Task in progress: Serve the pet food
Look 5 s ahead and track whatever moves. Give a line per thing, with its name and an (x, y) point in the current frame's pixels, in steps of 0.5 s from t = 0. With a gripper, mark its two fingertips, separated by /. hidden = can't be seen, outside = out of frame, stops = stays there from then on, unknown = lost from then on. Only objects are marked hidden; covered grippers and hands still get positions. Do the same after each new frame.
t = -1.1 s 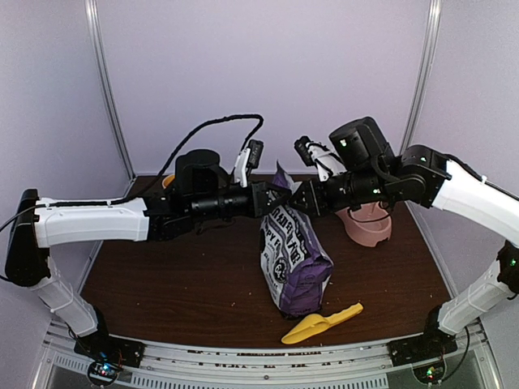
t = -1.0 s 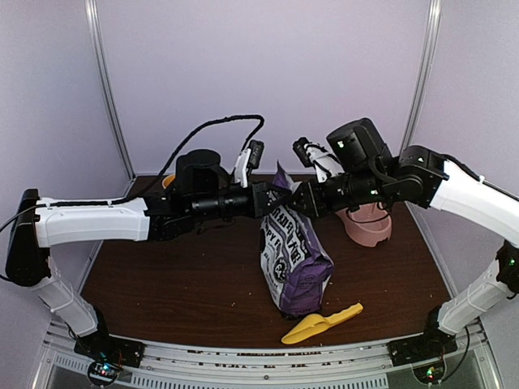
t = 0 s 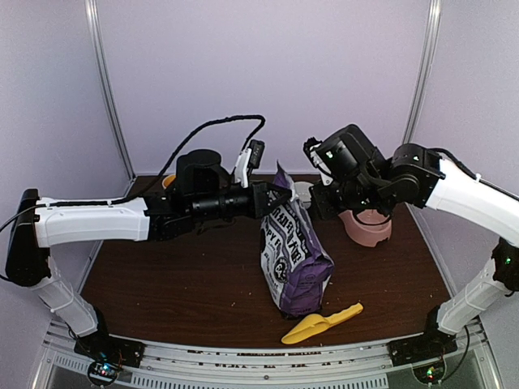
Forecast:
right gripper: (309, 207)/(311, 212) (306, 205)/(307, 209) (303, 202)/(304, 206) (299, 199)/(301, 203) (296, 196)/(297, 200) (293, 193)/(294, 197) (290, 190)/(291, 194) (287, 188)/(288, 191) (283, 185)/(284, 188) (280, 182)/(281, 185) (277, 182)/(277, 186)

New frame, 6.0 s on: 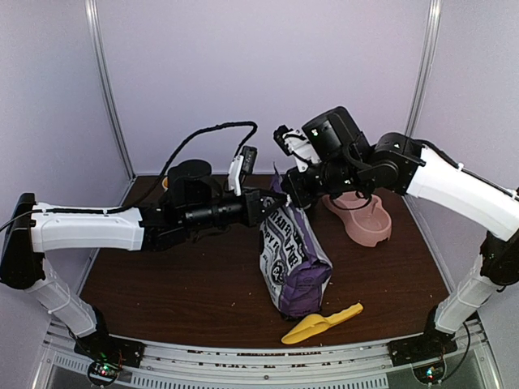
purple and white pet food bag: (292, 253) (285, 251) (280, 251) (276, 251) (272, 251) (269, 251) (269, 251) (270, 252) (272, 252) (273, 256) (273, 258)
left gripper: (287, 196)/(286, 199) (275, 193)/(274, 196) (268, 190)/(267, 194) (272, 190)/(271, 193) (276, 190)/(275, 193) (279, 190)/(278, 193) (281, 190)/(280, 193) (283, 191)/(282, 194) (285, 193)/(283, 196) (286, 198)/(284, 201) (286, 200)/(284, 204)
right gripper: (282, 187)/(285, 191) (306, 188)/(308, 193) (317, 190)/(319, 195) (307, 193)/(309, 197) (298, 195)/(299, 199) (289, 198)/(289, 202) (279, 202)/(279, 205) (280, 203)/(280, 206) (281, 204)/(282, 207) (295, 216)/(296, 219) (301, 221)/(302, 224)

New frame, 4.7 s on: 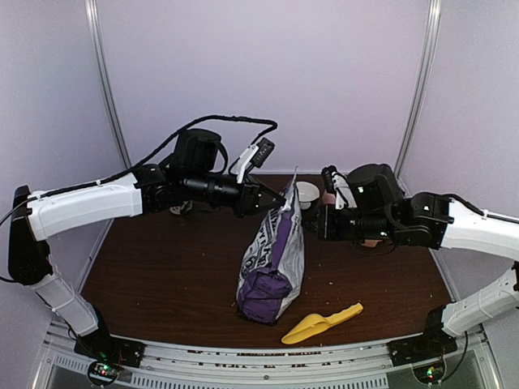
right gripper: (302, 222)/(303, 225) (300, 220)/(301, 223) (298, 217)/(298, 220) (296, 214)/(296, 218) (293, 212)/(294, 215) (291, 209)/(291, 213) (289, 207)/(289, 210) (286, 204)/(286, 208) (286, 204)/(286, 207) (290, 201)/(289, 204) (296, 194)/(295, 197)

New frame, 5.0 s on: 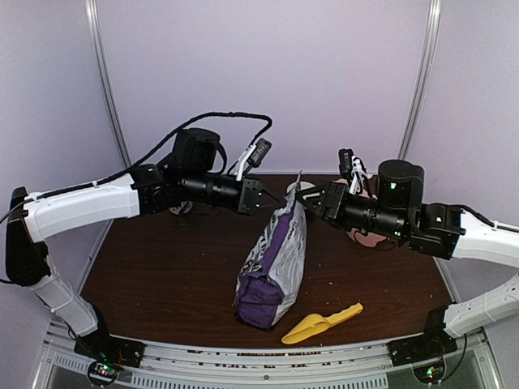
purple and white pet food bag: (273, 263) (277, 264) (281, 265) (282, 266) (282, 265) (283, 266) (285, 268) (287, 270) (290, 272) stops
left gripper: (286, 202)/(285, 205) (300, 205)/(299, 209) (310, 209)/(309, 212) (312, 212)/(312, 215) (309, 212)/(309, 215) (309, 214)/(308, 217) (313, 218)/(312, 221) (318, 222)/(317, 226) (322, 227)/(321, 230) (327, 231)/(325, 234) (327, 233)/(325, 237)
right gripper: (296, 194)/(295, 197) (302, 204)/(301, 207) (306, 214)/(306, 217) (311, 223)/(311, 226) (317, 231)/(317, 235) (322, 237)/(322, 240) (324, 234)/(324, 238) (326, 232)/(326, 235) (327, 229)/(327, 233) stops

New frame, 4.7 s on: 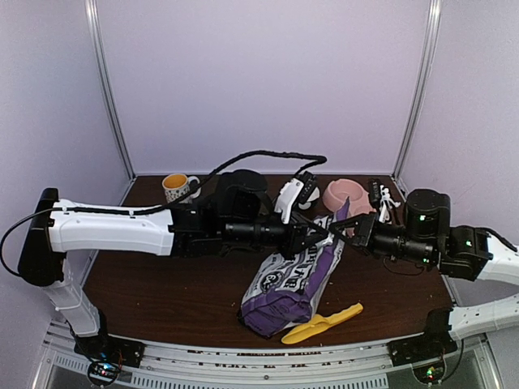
purple and white pet food bag: (293, 276) (289, 274) (284, 272) (280, 270) (276, 269) (272, 267) (267, 265) (263, 264) (259, 262) (255, 260) (251, 259)
left gripper: (328, 233)/(327, 236) (326, 234)/(324, 237) (323, 235)/(321, 238) (320, 236)/(318, 239) (317, 237)/(315, 240) (314, 238)/(312, 241) (312, 239)/(309, 242) (309, 240)/(307, 244) (306, 241)/(304, 245) (303, 242)/(301, 246) (300, 243)/(298, 247)
right gripper: (329, 226)/(329, 229) (326, 229)/(326, 232) (322, 231)/(322, 235) (318, 234)/(318, 237) (314, 236)/(314, 240) (311, 239)/(311, 242) (307, 242)/(307, 245) (303, 244)/(303, 247) (300, 247)/(300, 250) (296, 249)/(296, 253) (292, 252)/(292, 255)

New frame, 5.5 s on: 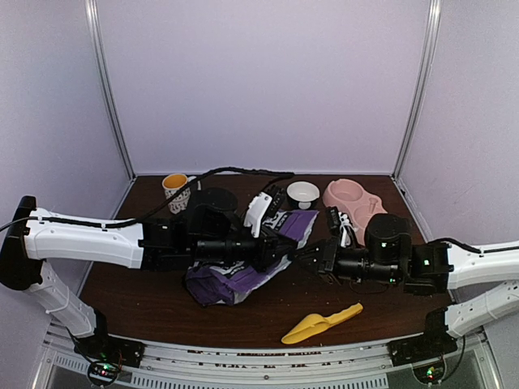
purple and white pet food bag: (247, 257) (246, 256) (245, 256) (243, 255) (242, 256) (241, 256) (240, 255) (240, 255) (238, 255) stops
left gripper: (298, 244)/(295, 248) (297, 243)/(294, 247) (294, 243)/(291, 248) (288, 244)/(285, 249) (287, 240)/(285, 244) (286, 235)/(284, 239) (283, 232)/(282, 235) (282, 231)/(280, 234) (280, 230)/(278, 233) (277, 231)/(276, 235) (273, 233)/(273, 238)
right gripper: (289, 254)/(289, 258) (286, 256)/(287, 259) (283, 256)/(284, 259) (280, 253)/(281, 256) (288, 253)/(289, 256) (297, 244)/(297, 247) (295, 229)/(295, 232) (284, 231)/(284, 235) (280, 229)/(280, 232) (277, 227)/(277, 230) (274, 225)/(274, 228)

